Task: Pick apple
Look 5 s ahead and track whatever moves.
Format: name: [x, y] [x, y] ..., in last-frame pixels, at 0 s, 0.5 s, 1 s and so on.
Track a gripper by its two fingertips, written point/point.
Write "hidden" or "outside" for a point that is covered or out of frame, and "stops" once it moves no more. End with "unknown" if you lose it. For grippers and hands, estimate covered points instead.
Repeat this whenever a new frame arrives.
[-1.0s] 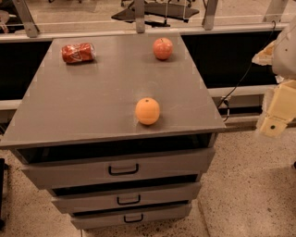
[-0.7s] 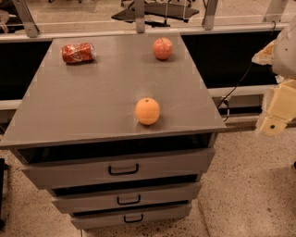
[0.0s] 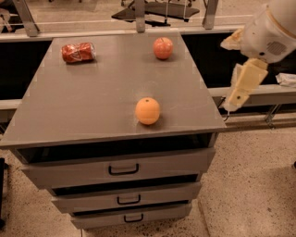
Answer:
red apple: [163, 49] [163, 49] [163, 49] [163, 49] [163, 49] [163, 49] [163, 49] [163, 49] [163, 49] [157, 50] [157, 44]
robot gripper: [229, 109]/[222, 44] [213, 95]/[212, 37] [198, 80]/[202, 29] [182, 70]/[194, 25] [166, 66]/[187, 30] [160, 61]/[183, 31] [155, 58]/[180, 31] [153, 58]/[177, 34] [152, 59]/[173, 38] [151, 55]/[161, 43] [151, 50]/[161, 37]

